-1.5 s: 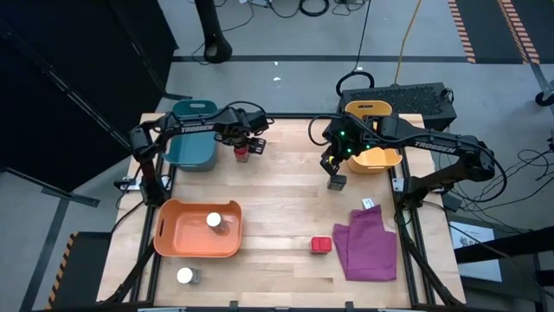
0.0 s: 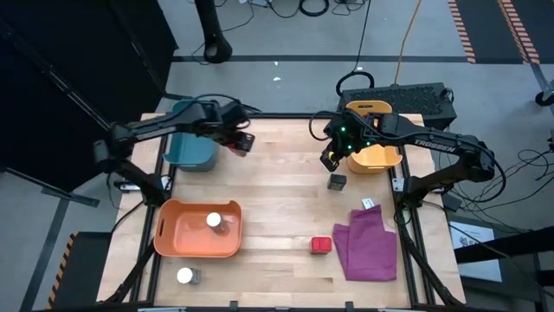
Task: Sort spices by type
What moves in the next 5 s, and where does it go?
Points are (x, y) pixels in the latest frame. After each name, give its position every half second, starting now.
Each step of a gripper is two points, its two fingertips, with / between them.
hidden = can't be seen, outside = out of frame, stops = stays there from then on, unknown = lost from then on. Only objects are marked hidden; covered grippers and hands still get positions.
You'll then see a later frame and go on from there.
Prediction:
small red-capped spice jar: (239, 148) (225, 138) (211, 128) (200, 120) (198, 120) (197, 120) (198, 125) stops
robot's left gripper: (231, 140)/(242, 143) (187, 119)/(200, 121) (187, 114)/(198, 116) (194, 116)/(205, 117) (192, 115)/(203, 116) (191, 115)/(202, 116) (190, 124)/(201, 126) (193, 126)/(203, 127) (193, 124)/(204, 125) (190, 125)/(203, 127) (186, 119)/(199, 121)

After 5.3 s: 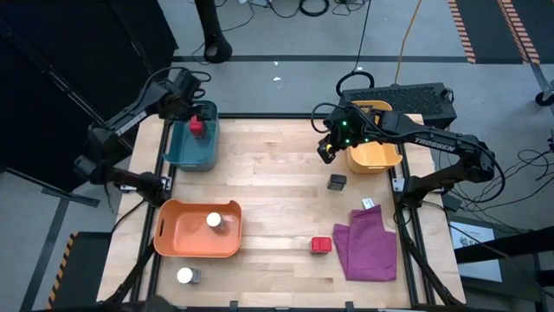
robot's left gripper: (188, 117)/(202, 117) (209, 139)/(221, 142) (211, 189)/(221, 192) (198, 221)/(208, 225) (221, 194)/(228, 201) (232, 177)/(237, 187) (236, 163)/(242, 174) (239, 149)/(245, 159) (238, 142)/(246, 151) stops
robot's right gripper: (319, 143)/(319, 143) (314, 138)/(314, 138) (310, 134)/(310, 134) (310, 132)/(310, 132) (308, 155)/(308, 155) (321, 179)/(321, 179) (336, 175)/(336, 173) (333, 183)/(334, 173) (333, 183)/(335, 168) (336, 184)/(338, 170) (336, 185)/(337, 179)

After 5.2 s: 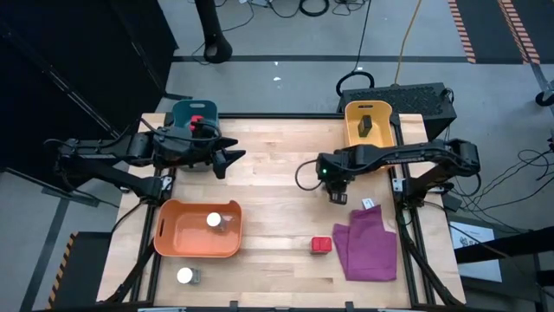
black-capped spice jar: hidden hidden (363, 118) (366, 136) (365, 138) (364, 140) (363, 143) stops
robot's right gripper: (332, 186)/(332, 181) (326, 121)/(330, 118) (366, 112)/(371, 112) (363, 133)/(368, 132) (358, 135)/(362, 135) (357, 133)/(362, 132) (359, 138)/(364, 138) (358, 144)/(368, 144) (358, 144)/(370, 144) (360, 145)/(371, 145) (358, 128)/(369, 128)

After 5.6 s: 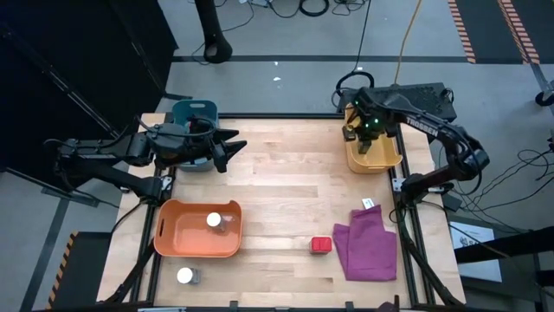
robot's left gripper: (239, 131)/(247, 141) (239, 128)/(246, 137) (239, 128)/(246, 138) (239, 128)/(246, 138) (239, 129)/(247, 138) (244, 145)/(248, 154) (254, 142)/(258, 155) (278, 159)/(278, 177) (305, 195)/(306, 215) (315, 211)/(320, 234) (324, 230)/(324, 253)
robot's right gripper: (360, 141)/(360, 141) (361, 140)/(361, 140) (363, 140)/(363, 140) (364, 136)/(364, 136) (369, 121)/(369, 121) (351, 107)/(351, 107) (338, 131)/(338, 131) (364, 196)/(364, 196) (370, 199)/(370, 199) (358, 191)/(358, 191) (355, 189)/(355, 189)

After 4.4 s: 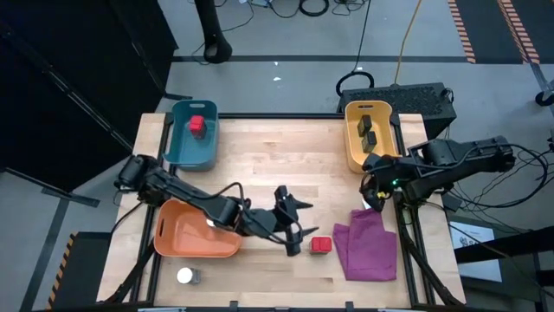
wide red-lidded spice container: (321, 245) (321, 245) (321, 245) (321, 245) (321, 245) (322, 245) (323, 244) (320, 222) (293, 183) (231, 140) (203, 128)
robot's left gripper: (313, 206)/(319, 228) (324, 226)/(325, 250) (322, 231)/(322, 253) (322, 231)/(321, 253) (320, 235)/(320, 256) (318, 236)/(318, 250) (321, 237)/(321, 251) (325, 226)/(326, 239) (294, 163)/(302, 173) (225, 131)/(237, 135) (199, 128)/(210, 128)
robot's right gripper: (361, 192)/(361, 192) (355, 189)/(355, 189) (355, 189)/(355, 189) (355, 189)/(355, 189) (355, 189)/(355, 189) (355, 187)/(355, 187) (355, 187)/(355, 187) (356, 187)/(356, 187) (356, 182)/(356, 182) (342, 172)/(342, 172) (296, 146)/(296, 146)

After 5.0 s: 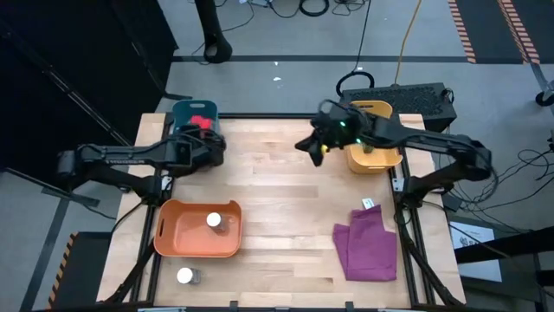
wide red-lidded spice container: (203, 128) (249, 133) (259, 127) (268, 127) (268, 128) (269, 127) (278, 133) (302, 155) stops
robot's left gripper: (199, 128)/(210, 128) (246, 122)/(251, 132) (258, 118)/(260, 129) (267, 119)/(268, 130) (266, 118)/(267, 129) (266, 117)/(268, 129) (263, 117)/(267, 132) (267, 133)/(273, 147) (286, 141)/(291, 155) (286, 142)/(292, 159) (294, 144)/(299, 164)
robot's right gripper: (296, 146)/(296, 146) (286, 133)/(286, 133) (282, 139)/(279, 128) (280, 139)/(279, 124) (278, 135)/(278, 120) (274, 135)/(273, 125) (283, 133)/(283, 125) (308, 160)/(308, 152) stops

